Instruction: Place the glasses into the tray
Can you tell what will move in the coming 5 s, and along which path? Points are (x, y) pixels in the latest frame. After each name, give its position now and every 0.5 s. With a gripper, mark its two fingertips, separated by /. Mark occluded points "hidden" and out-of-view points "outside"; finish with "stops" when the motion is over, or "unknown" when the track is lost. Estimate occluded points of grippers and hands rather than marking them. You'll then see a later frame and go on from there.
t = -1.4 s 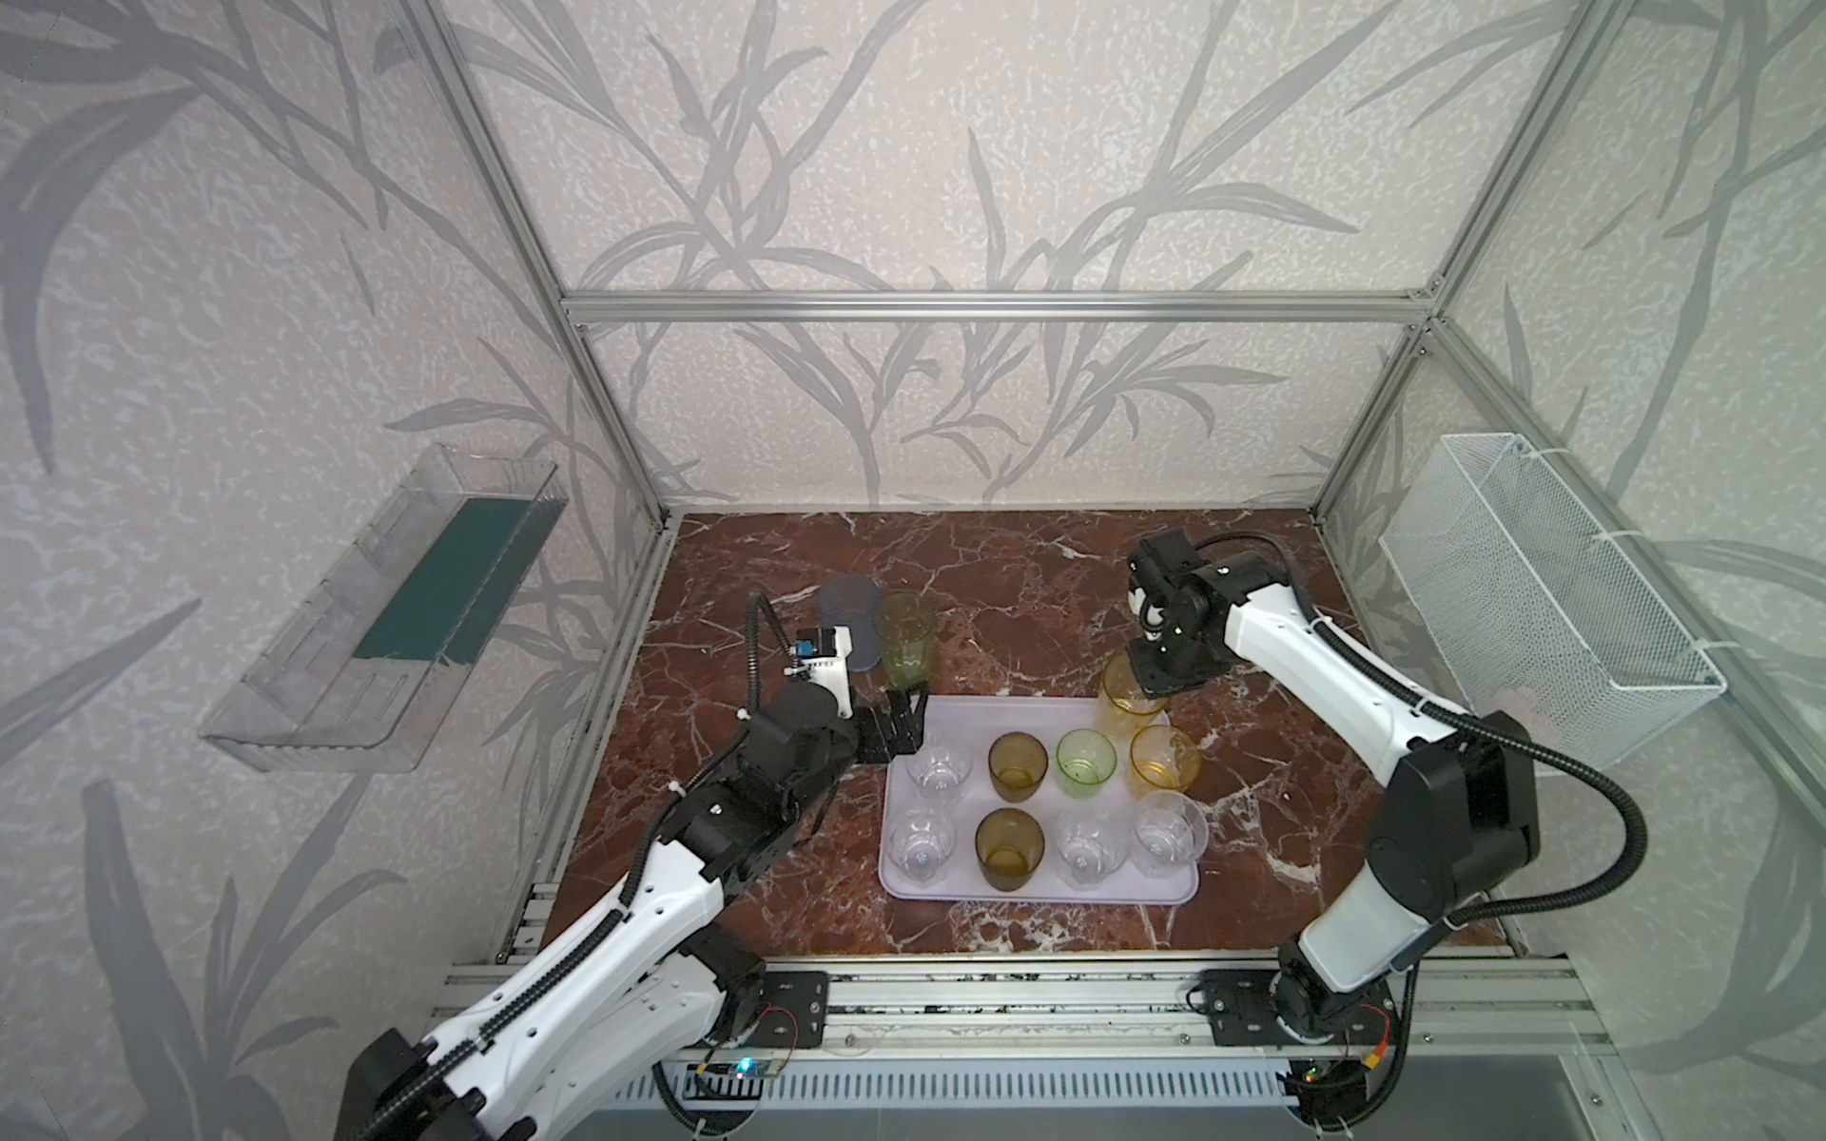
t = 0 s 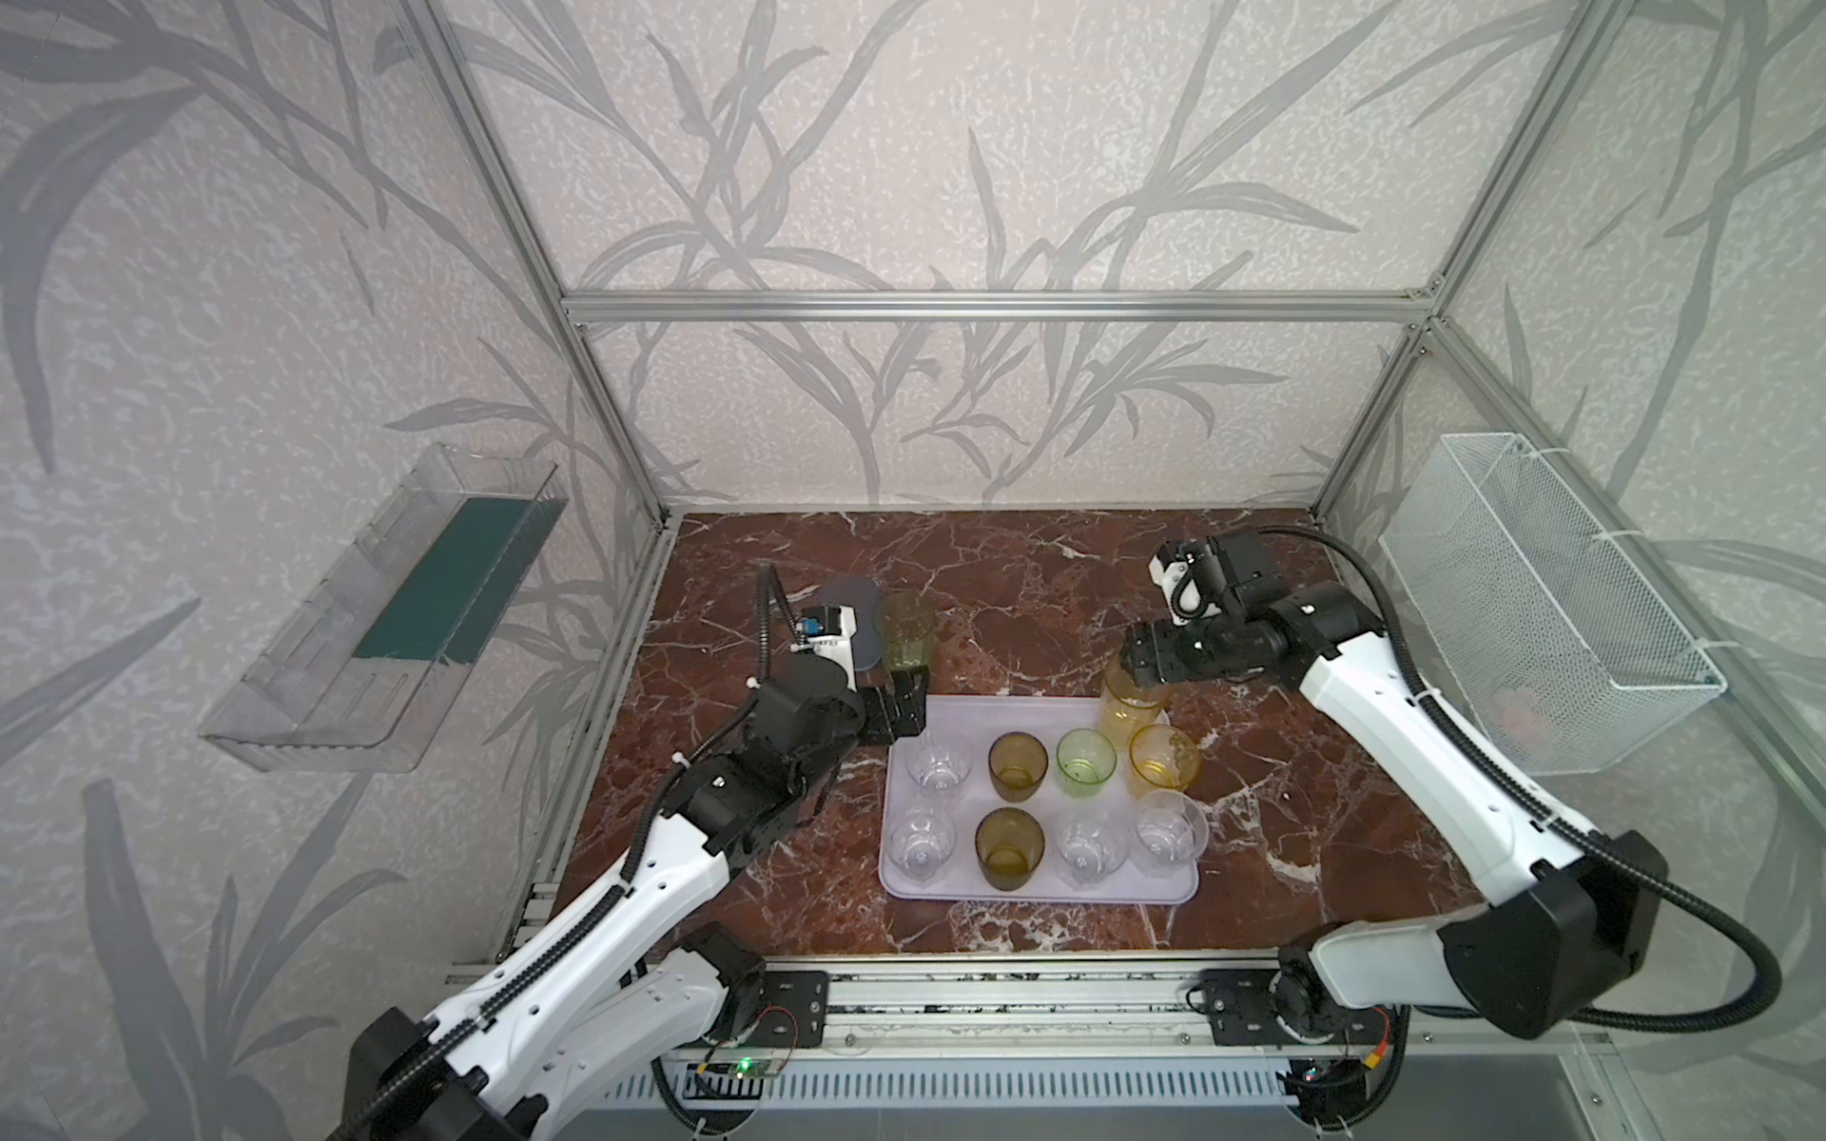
tall green glass: (907, 639) (907, 639) (907, 639) (907, 639) (907, 639) (907, 639) (909, 639) (919, 642) (928, 644) (964, 652) (996, 662)
robot's left gripper: (856, 677)/(927, 673) (864, 658)/(938, 654) (875, 641)/(947, 637) (908, 623)/(959, 623) (917, 623)/(950, 624) (917, 621)/(936, 622) (926, 625)/(938, 626) (939, 624)/(943, 625) (952, 637)/(953, 637) (983, 643)/(986, 643) (1024, 666)/(1026, 666)
robot's right gripper: (1120, 662)/(1180, 655) (1098, 651)/(1152, 649) (1095, 668)/(1145, 667) (1107, 688)/(1155, 684) (1114, 703)/(1162, 698) (1119, 710)/(1167, 704) (1122, 715)/(1171, 709) (1128, 716)/(1177, 710) stops

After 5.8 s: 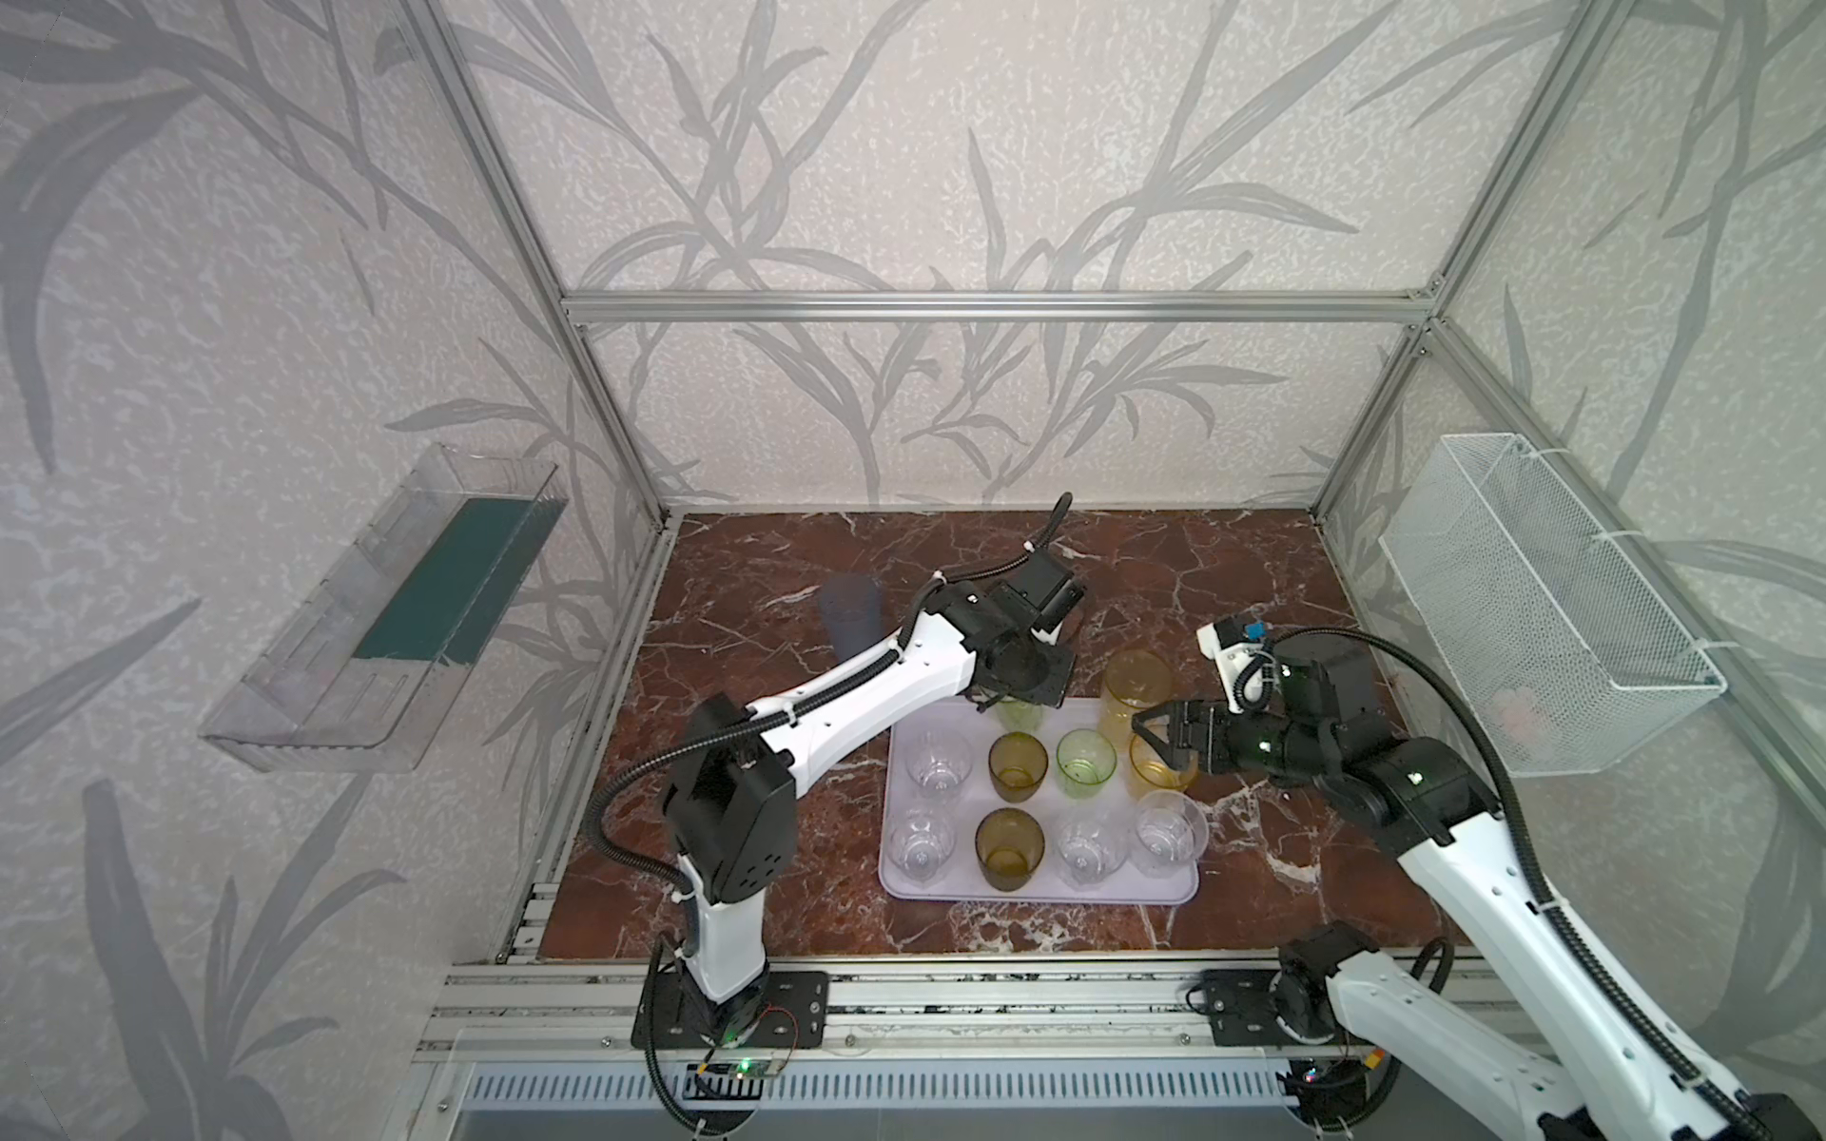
robot's left gripper: (1047, 684)/(1049, 685) (1058, 694)/(1061, 695) (1045, 689)/(1081, 703) (1025, 676)/(1095, 702) (1017, 654)/(1090, 681) (992, 637)/(1068, 663) (884, 662)/(966, 680) (771, 718)/(852, 710) (776, 720)/(850, 702) (785, 646)/(828, 623) (794, 595)/(814, 582)
robot's right gripper: (1133, 722)/(1184, 721) (1138, 724)/(1189, 723) (1140, 723)/(1191, 723) (1140, 726)/(1191, 726) (1137, 730)/(1186, 731) (1138, 732)/(1185, 734) (1135, 737)/(1182, 737) (1006, 748)/(1060, 729) (930, 663)/(988, 645) (943, 626)/(998, 612) (956, 596)/(1010, 584)

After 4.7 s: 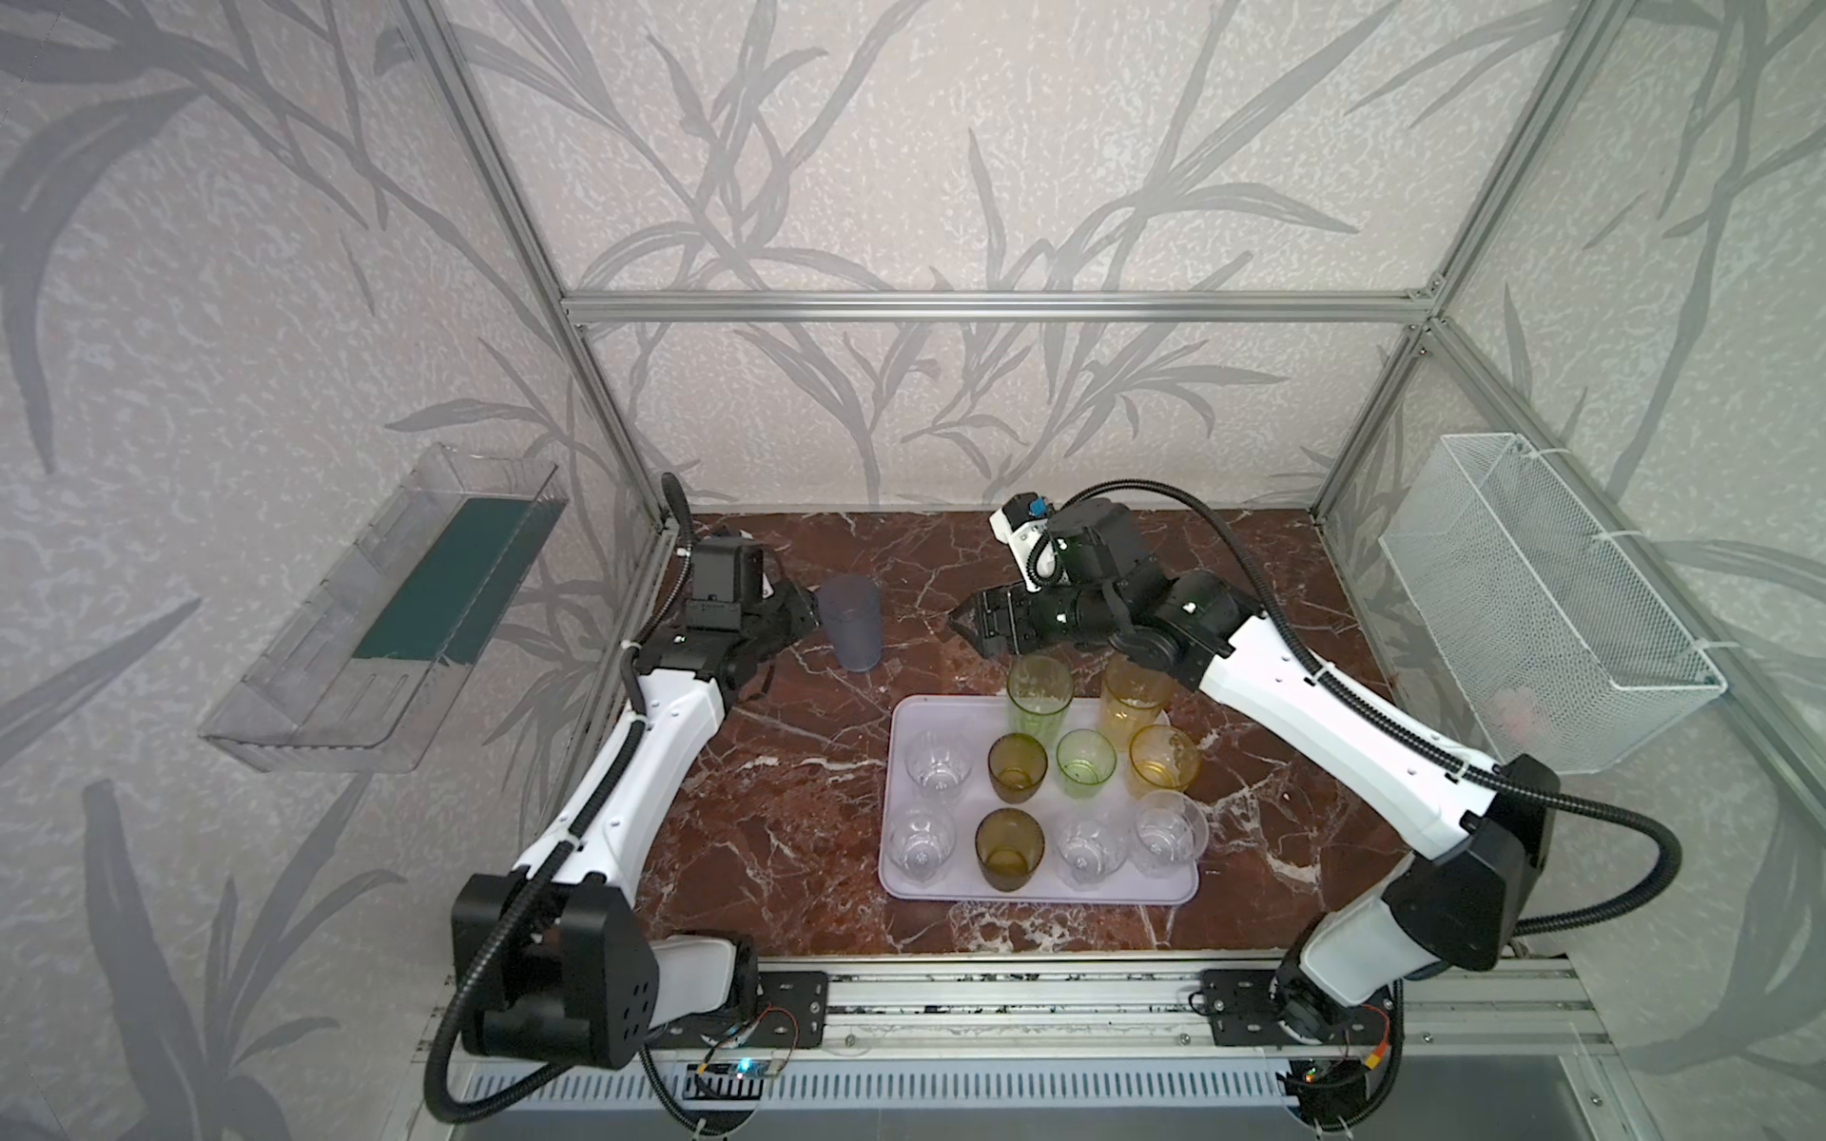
tall blue glass: (850, 622) (850, 622) (850, 622) (853, 618) (866, 614) (872, 614) (879, 603) (878, 616) (883, 641) (915, 658) (932, 667)
robot's left gripper: (787, 613)/(813, 597) (802, 599)/(820, 587) (810, 602)/(825, 595) (821, 595)/(830, 591) (837, 597)/(840, 596) (842, 597)/(844, 597) (850, 584)/(853, 584) (844, 605)/(847, 605) (846, 626)/(849, 625) (883, 642)/(886, 642) (900, 647)/(902, 647)
robot's right gripper: (950, 619)/(1004, 605) (955, 595)/(1008, 583) (962, 591)/(1015, 581) (977, 596)/(1029, 592) (991, 603)/(1044, 601) (1012, 608)/(1064, 610) (1035, 624)/(1086, 626) (1052, 632)/(1103, 635) (1062, 636)/(1114, 637) stops

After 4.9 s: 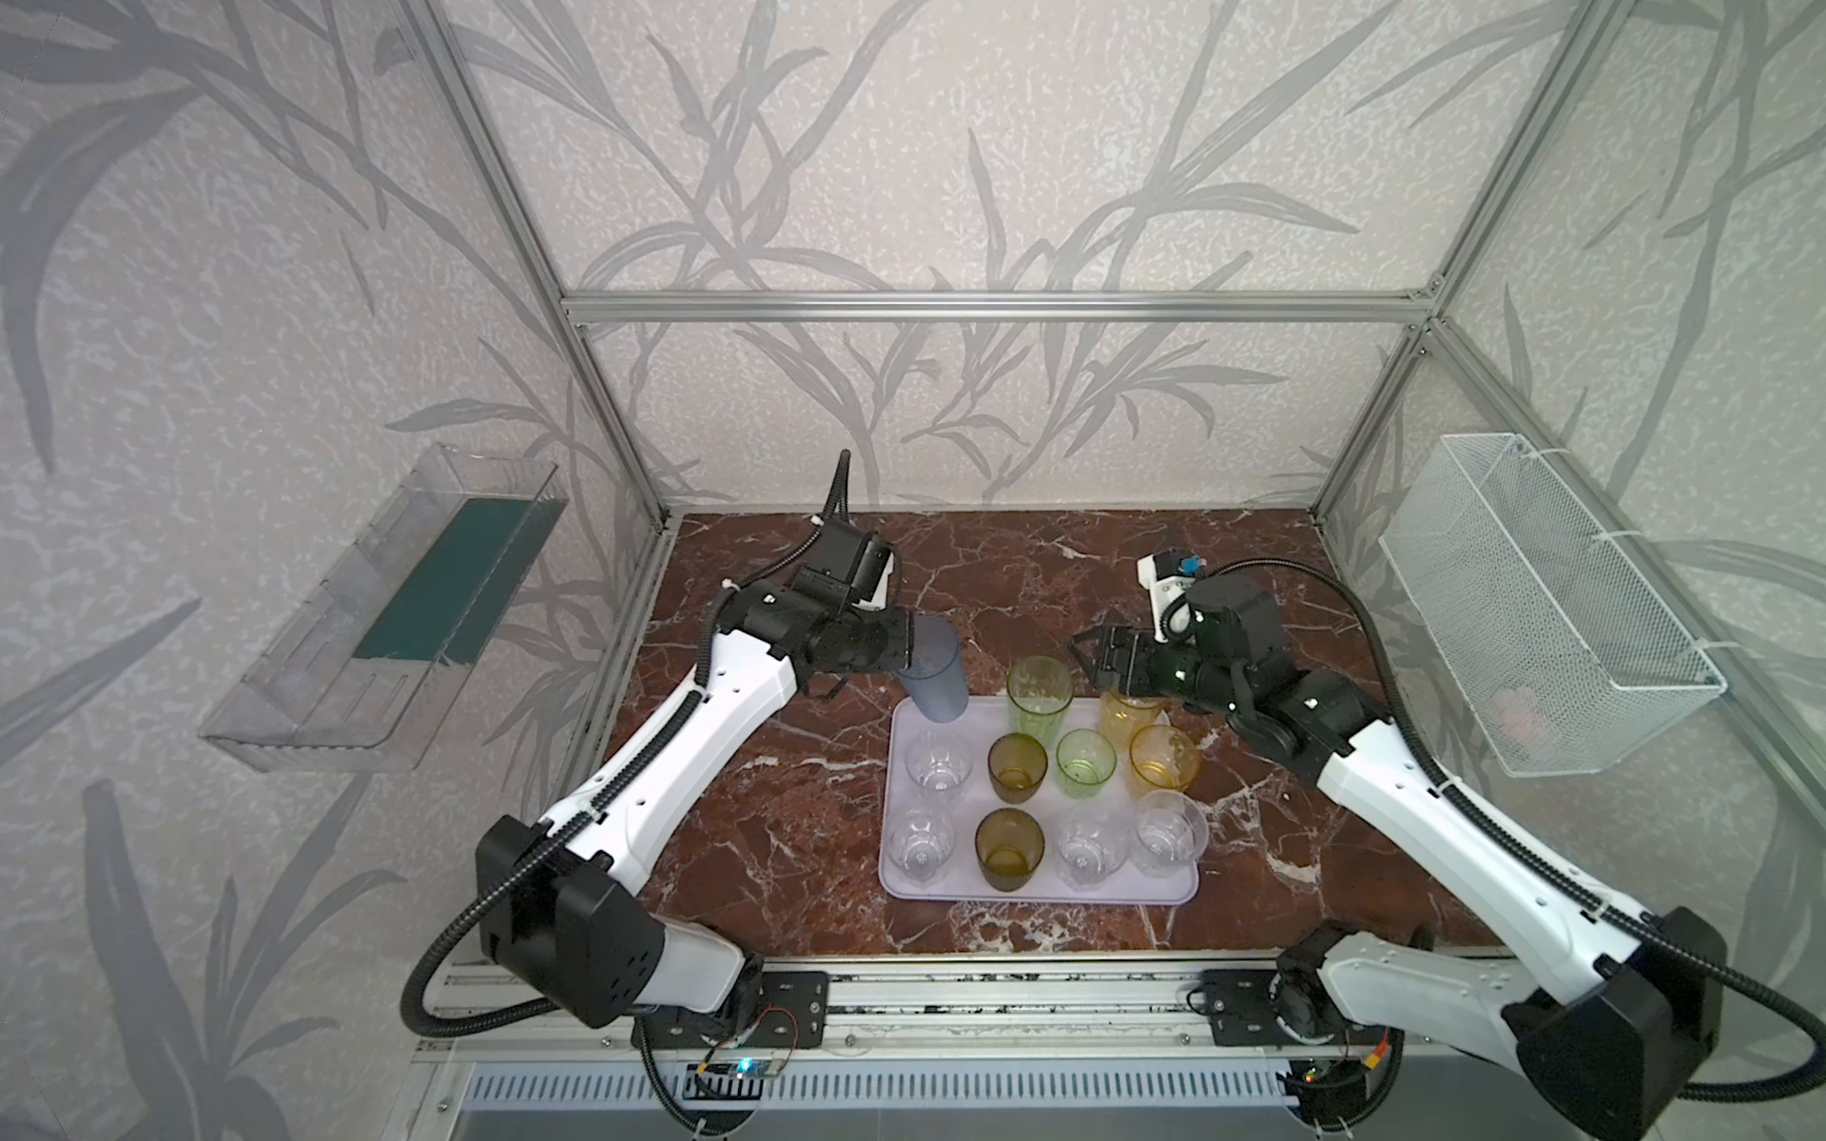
tall blue glass: (930, 665) (938, 673) (944, 679) (950, 687) (954, 691) stops
robot's left gripper: (898, 646)/(900, 646) (905, 653)/(908, 653) (910, 661)/(913, 661) (917, 665)/(919, 665) (925, 670)/(928, 670) (926, 677)/(929, 677) (930, 676)/(933, 676) (902, 671)/(963, 677) (889, 664)/(960, 668) (879, 626)/(952, 627) (784, 589)/(856, 571)
robot's right gripper: (1070, 642)/(1123, 645) (1073, 645)/(1125, 649) (1075, 643)/(1127, 648) (1077, 644)/(1130, 650) (1081, 648)/(1134, 655) (1083, 647)/(1136, 654) (1086, 645)/(1138, 653) (1088, 643)/(1140, 653) (1092, 643)/(1144, 653) (1111, 628)/(1164, 640) (1144, 596)/(1204, 605)

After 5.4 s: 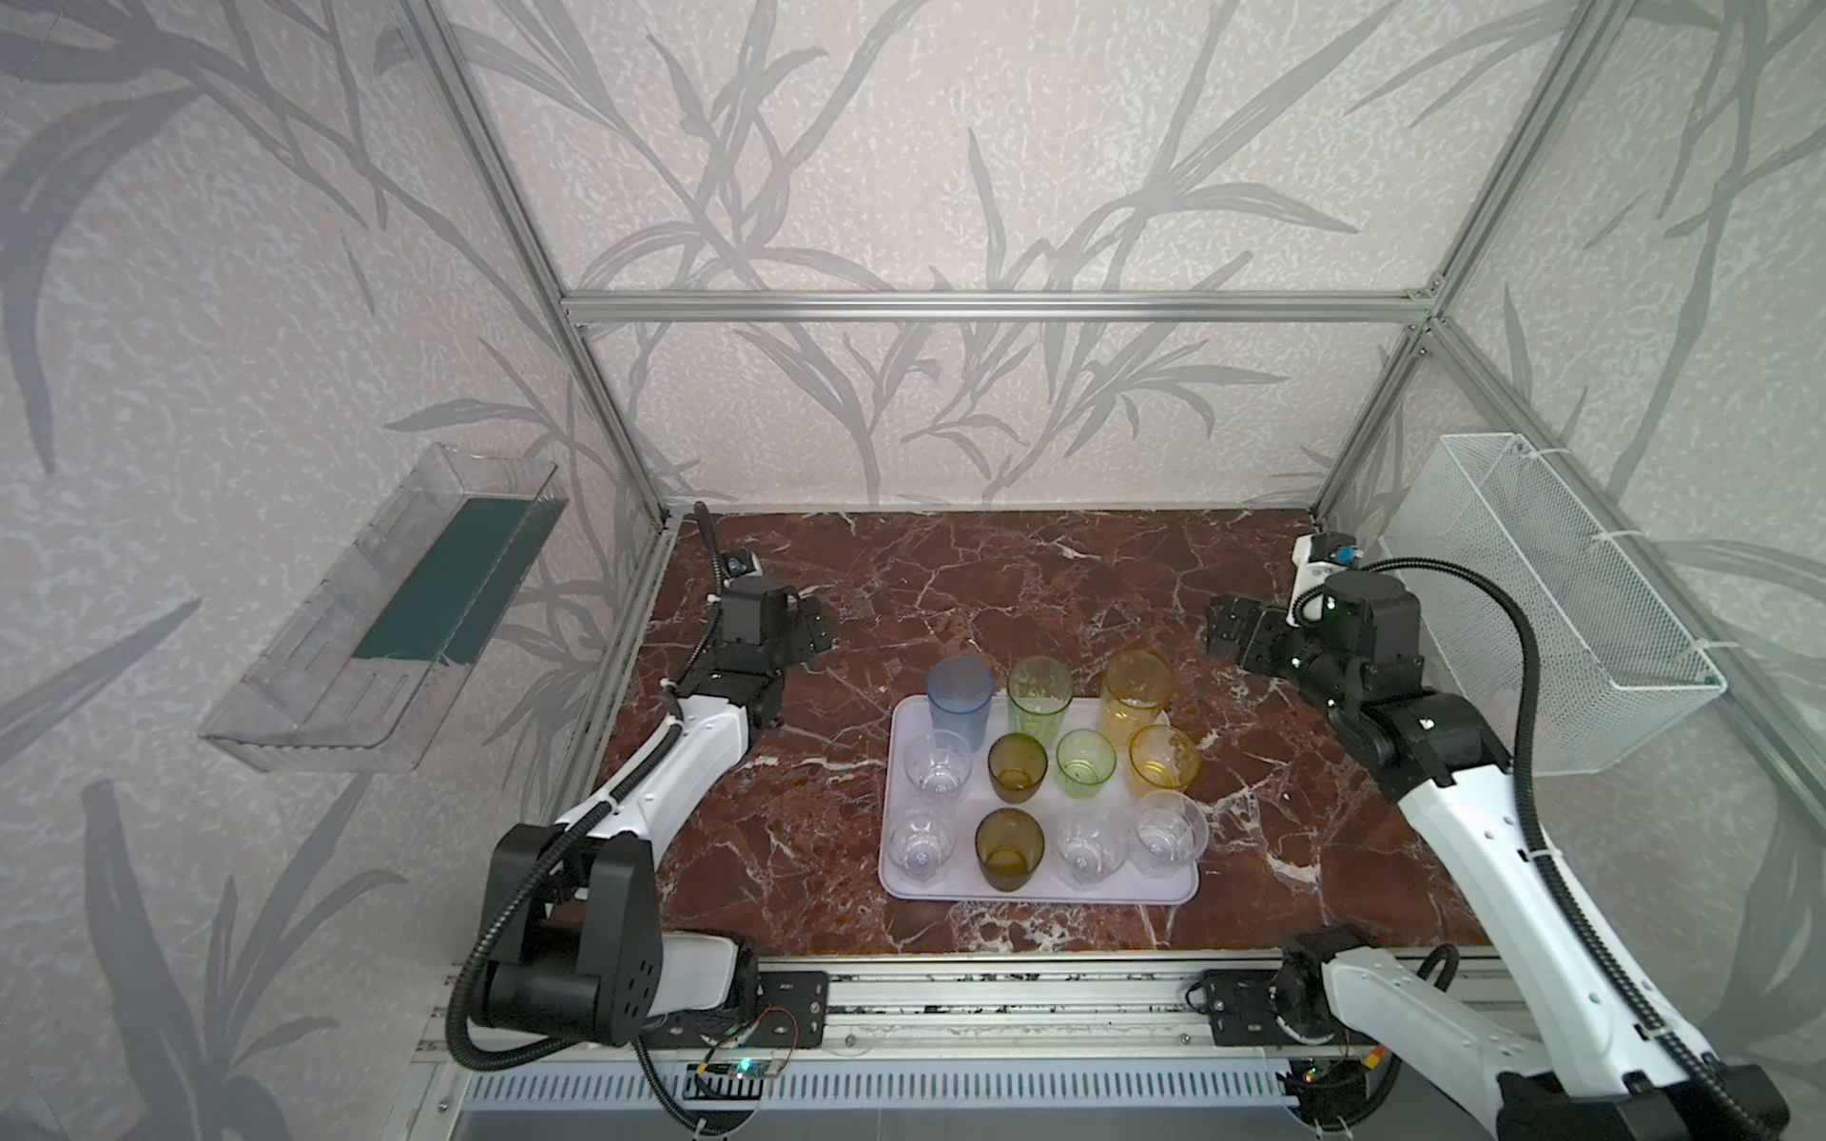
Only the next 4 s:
robot's left gripper: (737, 628)/(808, 609) (719, 656)/(789, 639) (707, 665)/(779, 651) (705, 674)/(776, 659) (703, 673)/(773, 656) (716, 668)/(787, 658) stops
robot's right gripper: (1209, 603)/(1284, 620) (1230, 633)/(1310, 652) (1241, 635)/(1322, 653) (1242, 648)/(1324, 664) (1233, 662)/(1310, 678) (1193, 664)/(1265, 668) (1180, 665)/(1250, 663) stops

